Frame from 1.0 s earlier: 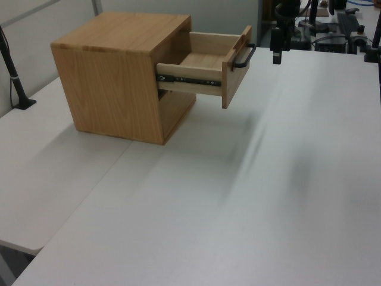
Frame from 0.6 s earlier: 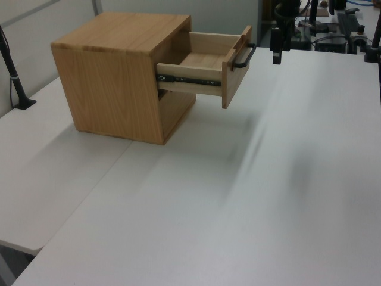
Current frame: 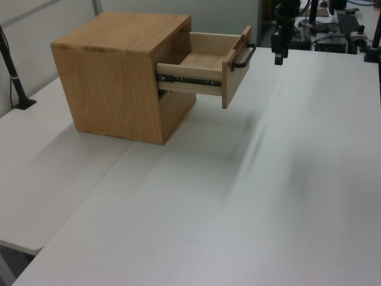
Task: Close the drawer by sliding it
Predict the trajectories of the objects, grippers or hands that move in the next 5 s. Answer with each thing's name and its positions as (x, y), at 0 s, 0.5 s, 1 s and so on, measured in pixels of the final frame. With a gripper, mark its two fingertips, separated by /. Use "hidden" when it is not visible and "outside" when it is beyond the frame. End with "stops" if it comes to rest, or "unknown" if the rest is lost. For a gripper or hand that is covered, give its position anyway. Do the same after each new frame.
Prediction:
wooden drawer with black handle: (210, 64) (210, 64) (210, 64) (210, 64) (198, 63) (176, 60) (156, 58) (152, 58) stops
gripper: (284, 57)/(278, 64) (281, 63)/(280, 64) (275, 71)/(275, 71) (262, 78)/(261, 78) (242, 71)/(242, 71) (213, 68)/(213, 68) (189, 60)/(189, 60) (185, 57)/(185, 57) (184, 57)/(184, 57) (197, 75)/(196, 75) (242, 77)/(242, 77)

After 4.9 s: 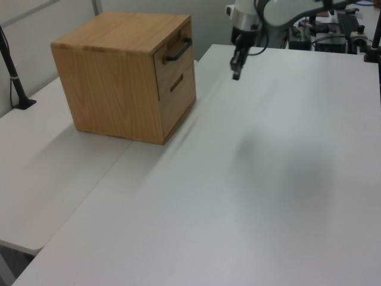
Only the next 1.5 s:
gripper: (235, 79)/(235, 79) (272, 61)/(272, 61) (288, 51)/(285, 55) (291, 45)/(284, 57)

